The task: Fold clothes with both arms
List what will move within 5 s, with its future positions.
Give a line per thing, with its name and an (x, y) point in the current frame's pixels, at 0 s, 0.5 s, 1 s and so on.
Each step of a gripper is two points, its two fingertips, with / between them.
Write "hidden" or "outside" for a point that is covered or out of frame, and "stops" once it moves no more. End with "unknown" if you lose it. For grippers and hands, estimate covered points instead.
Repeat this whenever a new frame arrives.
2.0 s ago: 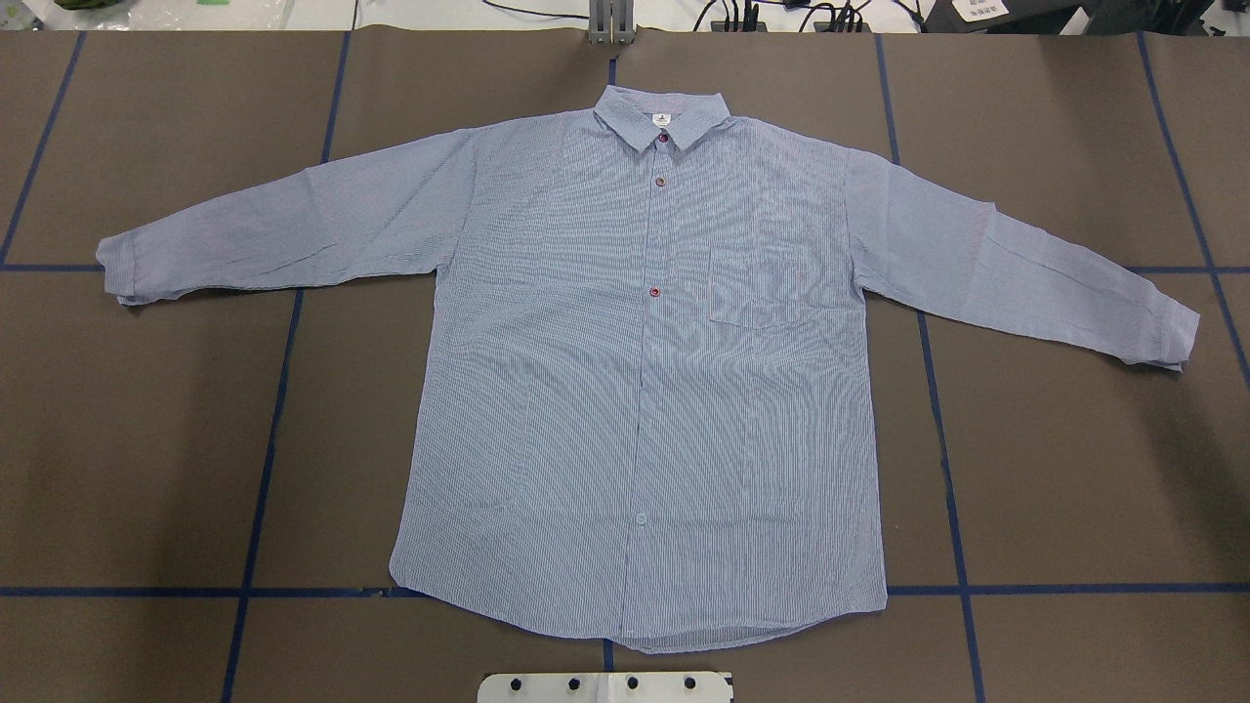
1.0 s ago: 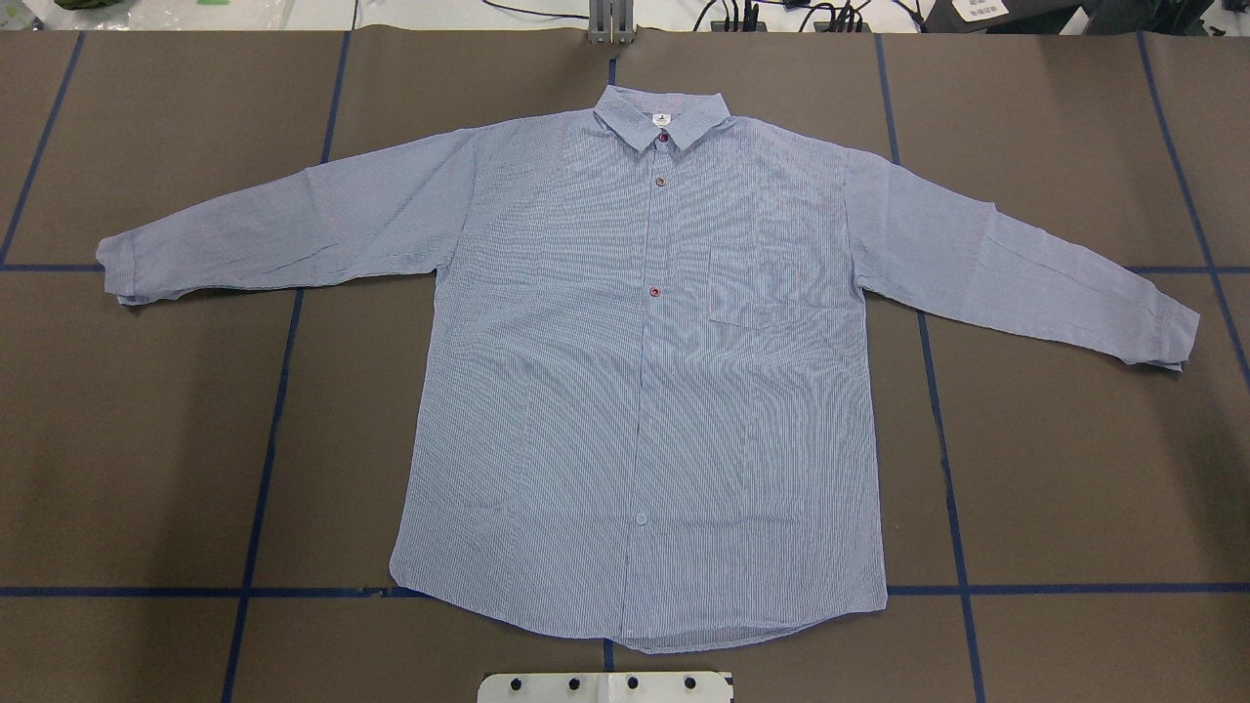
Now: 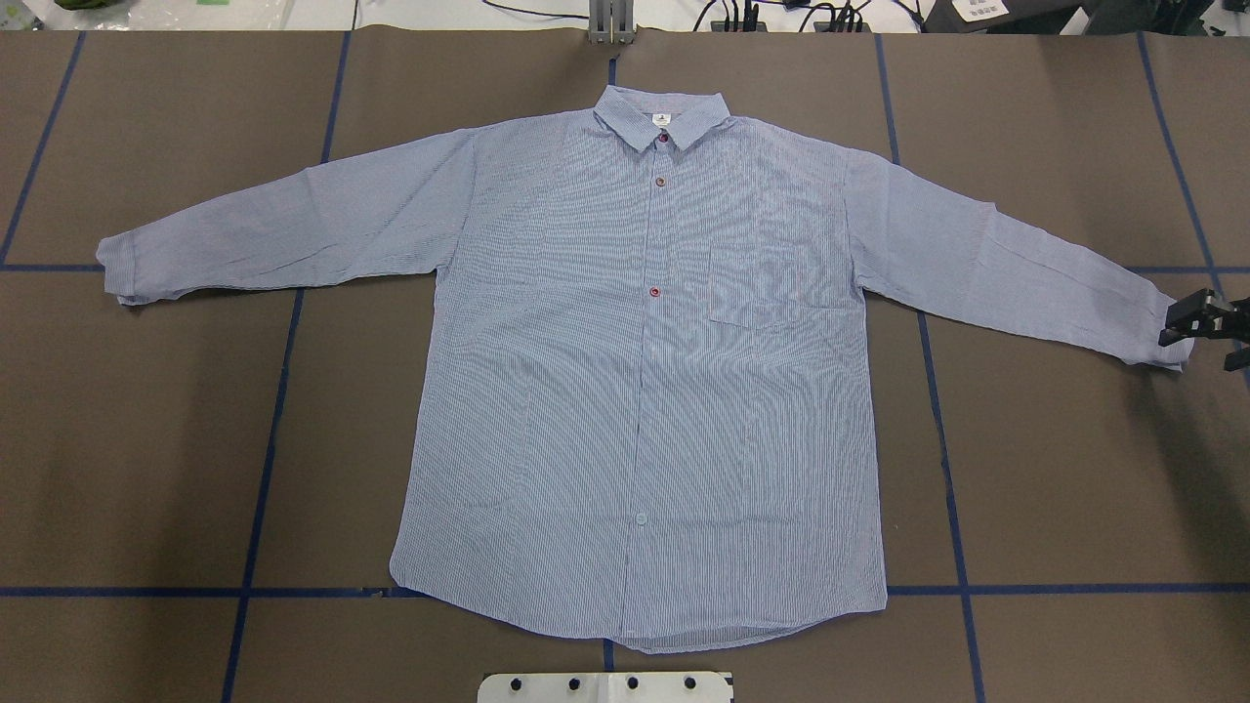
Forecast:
light blue striped shirt: (649, 357) (649, 357) (649, 357) (637, 357) (625, 357) (613, 358) (597, 361) stops
robot's left gripper: outside outside outside outside outside outside outside outside outside outside outside/(52, 203)
robot's right gripper: (1165, 338)/(1227, 361) (1156, 344)/(1209, 363) (1161, 346)/(1187, 357) (1157, 339)/(1158, 339) (1044, 239)/(1044, 239) (777, 174)/(777, 174) (575, 162)/(576, 162) (520, 175)/(521, 175) (491, 166)/(522, 190) (472, 138)/(534, 191) (634, 157)/(698, 205)

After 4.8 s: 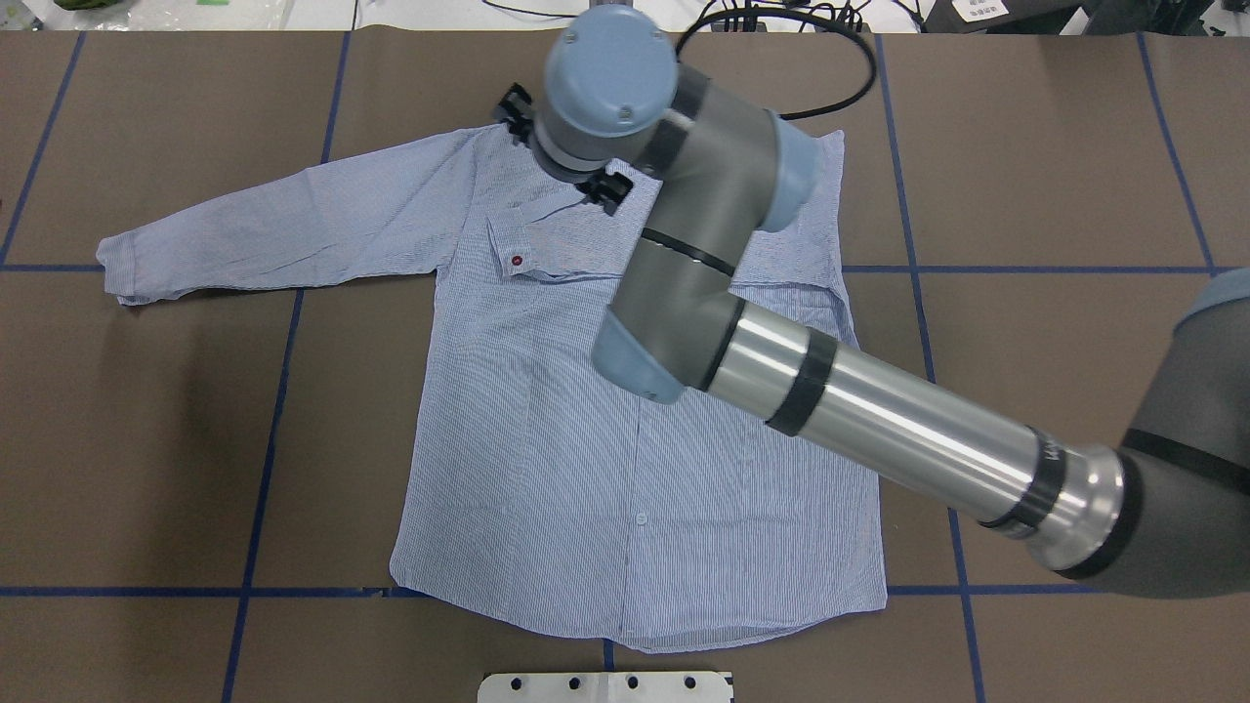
light blue striped shirt: (594, 363) (594, 363) (594, 363) (594, 363) (594, 363) (597, 363) (601, 363) (626, 369) (641, 375) stops
robot's left gripper: outside/(22, 206) (34, 231)/(94, 225) (68, 251)/(119, 246) (93, 262)/(124, 260) (105, 266)/(115, 266) (138, 244)/(138, 244) (296, 182)/(297, 182) (507, 175)/(507, 175) (671, 192)/(671, 192) (765, 204)/(766, 204) (784, 199)/(785, 198)
robot's right gripper: (565, 148)/(628, 199) (719, 164)/(783, 208) (757, 174)/(822, 218) (762, 176)/(826, 220) (763, 176)/(827, 220) (780, 165)/(844, 210) (860, 159)/(926, 201) (934, 188)/(1003, 222) (951, 195)/(1021, 228) (962, 201)/(1032, 234) (982, 215)/(1053, 249)

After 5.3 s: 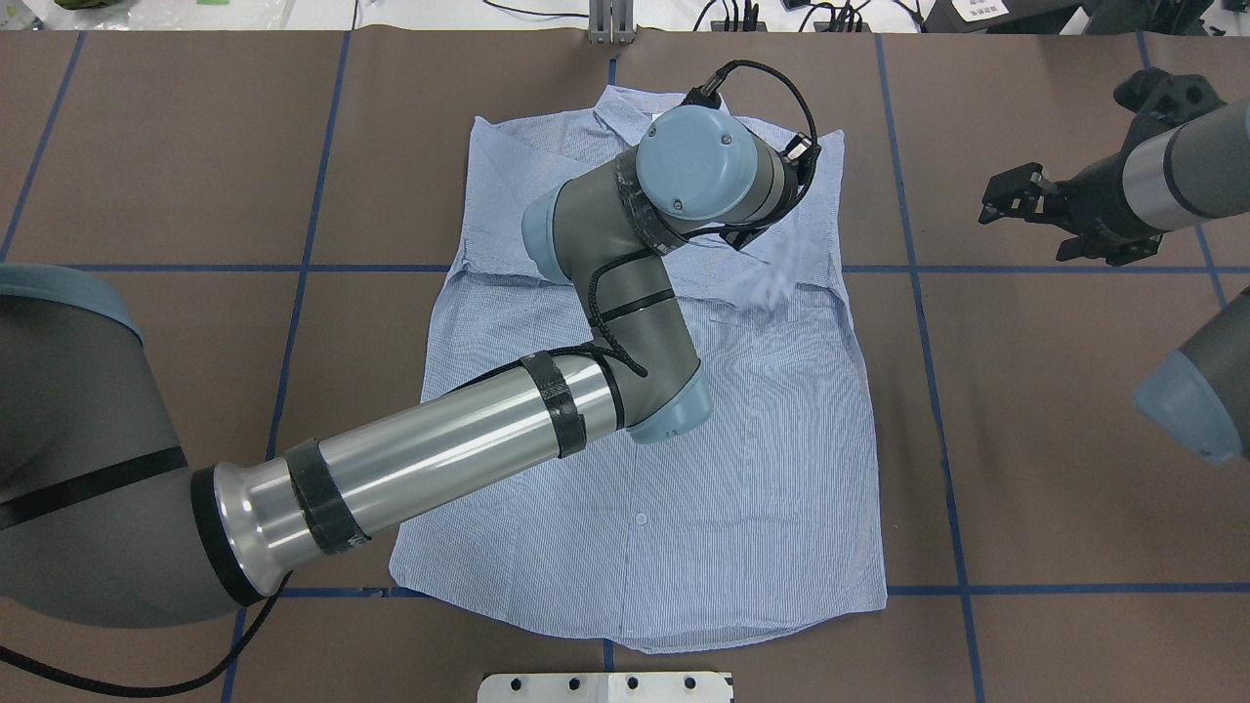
robot's left gripper: (786, 203)/(789, 199) (779, 221)/(804, 192) (627, 285)/(657, 263) (476, 298)/(506, 280) (465, 302)/(495, 284) (463, 301)/(493, 284) (461, 298)/(491, 280) (460, 297)/(490, 279) (460, 296)/(490, 277) (422, 320)/(452, 302) (352, 454)/(384, 439)
robot's right gripper: (984, 217)/(1055, 250) (968, 224)/(1039, 259) (862, 334)/(927, 376) (823, 513)/(887, 560) (838, 564)/(895, 613) (842, 568)/(896, 614) (847, 569)/(898, 613) (849, 575)/(898, 616) (870, 594)/(874, 597) (876, 597)/(876, 598) (885, 599)/(886, 600)

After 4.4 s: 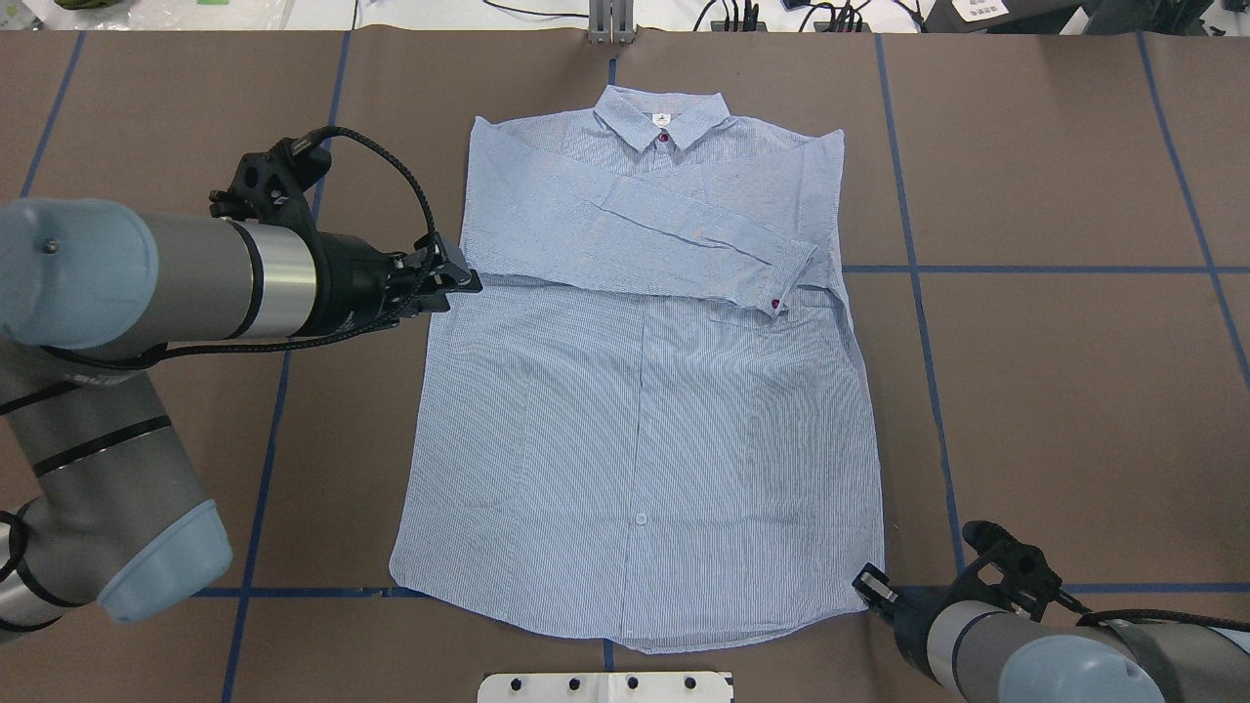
robot's left gripper: (443, 304)/(473, 286) (361, 423)/(393, 407) (350, 511)/(383, 497) (372, 563)/(405, 549) (378, 571)/(409, 558) (379, 570)/(407, 559) (380, 573)/(408, 562) (395, 569)/(402, 566) (393, 562)/(393, 562) (384, 593)/(385, 593) (397, 611)/(397, 611)
robot's right gripper: (872, 597)/(873, 597) (885, 599)/(886, 600) (885, 598)/(886, 599) (887, 598)/(888, 598) (887, 598)/(888, 598) (888, 598)/(889, 598) (888, 597)/(889, 598) (888, 597)/(889, 598) (888, 595)/(889, 596) (894, 594)/(895, 595) (902, 582)/(903, 583)

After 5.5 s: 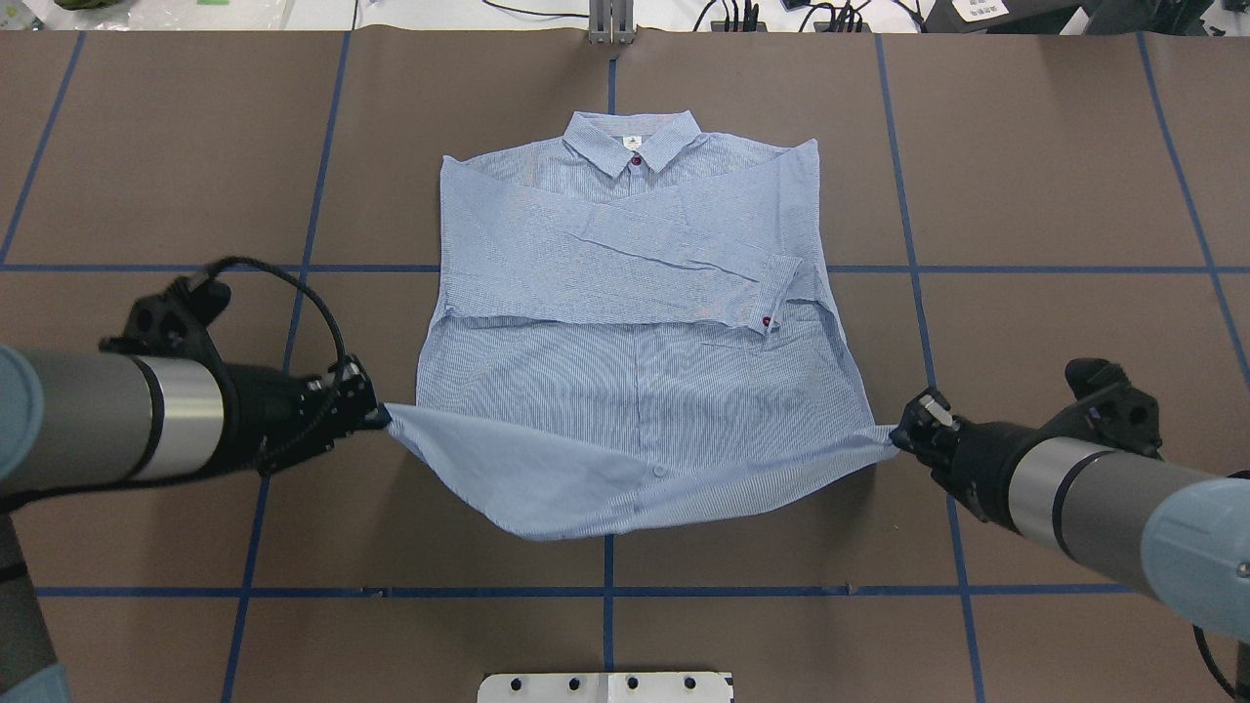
light blue striped shirt: (637, 330) (638, 288) (635, 271) (631, 255) (629, 242) stops
robot's left gripper: (386, 423)/(387, 423) (365, 302)/(365, 301) (394, 206)/(395, 205) (401, 146)/(402, 146) (425, 122)/(425, 122) (423, 122)/(432, 115) (419, 118)/(438, 104) (409, 115)/(428, 101) stops
robot's right gripper: (895, 439)/(896, 440) (920, 330)/(920, 331) (858, 242)/(858, 243) (849, 168)/(849, 169) (842, 165)/(842, 165) (833, 169)/(834, 171) (812, 128)/(828, 149) (808, 179)/(838, 225) (809, 283)/(844, 326) (812, 303)/(846, 343) (815, 309)/(843, 341)

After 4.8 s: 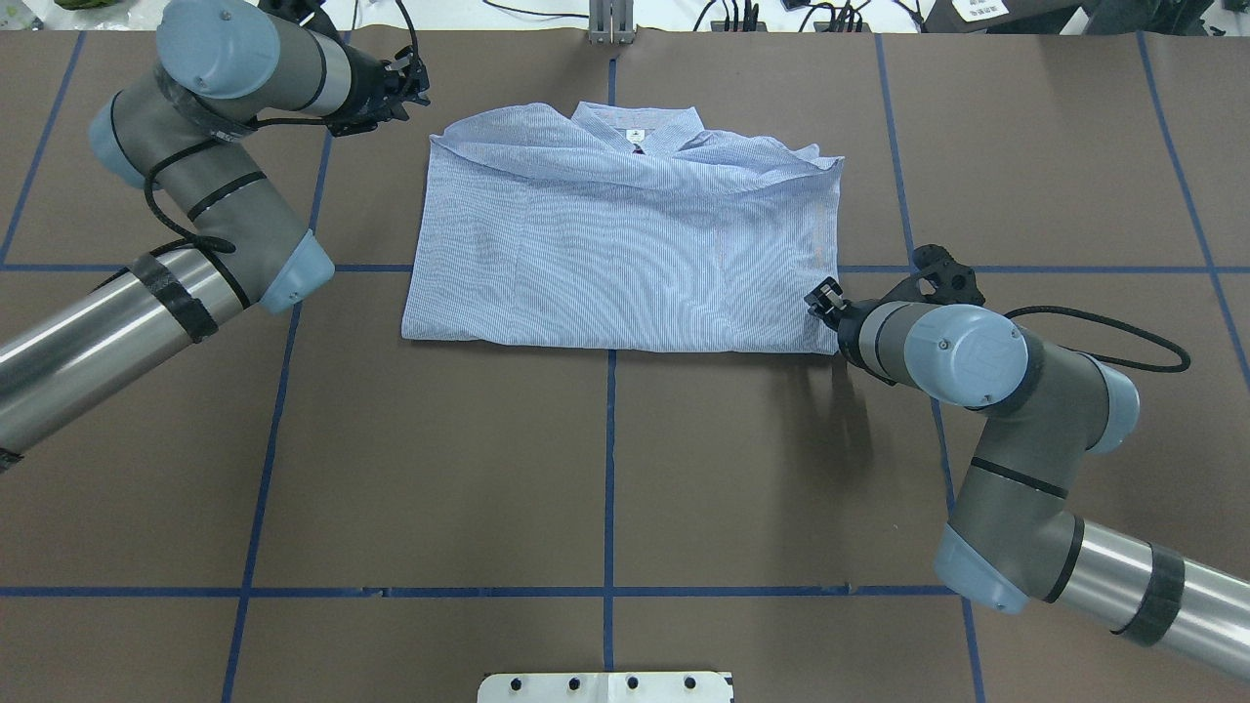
light blue striped shirt: (627, 236) (636, 252) (645, 268) (680, 374) (701, 470) (707, 500) (707, 500) (707, 500) (698, 486) (651, 431) (598, 369)
robot's left gripper: (406, 113)/(425, 99) (397, 117)/(416, 103) (394, 120)/(412, 106) (404, 137)/(423, 123) (407, 194)/(428, 178) (430, 336)/(455, 315) (456, 401)/(484, 382) (470, 409)/(495, 390) (472, 381)/(473, 381) (463, 249)/(464, 249) (483, 157)/(484, 156)
robot's right gripper: (814, 306)/(846, 343) (823, 321)/(828, 326) (824, 353)/(825, 354) (805, 547)/(806, 548) outside (774, 538)/(834, 597) (774, 379)/(835, 452) (774, 349)/(831, 419) (776, 339)/(831, 407) (777, 337)/(831, 405) (757, 327)/(809, 392)

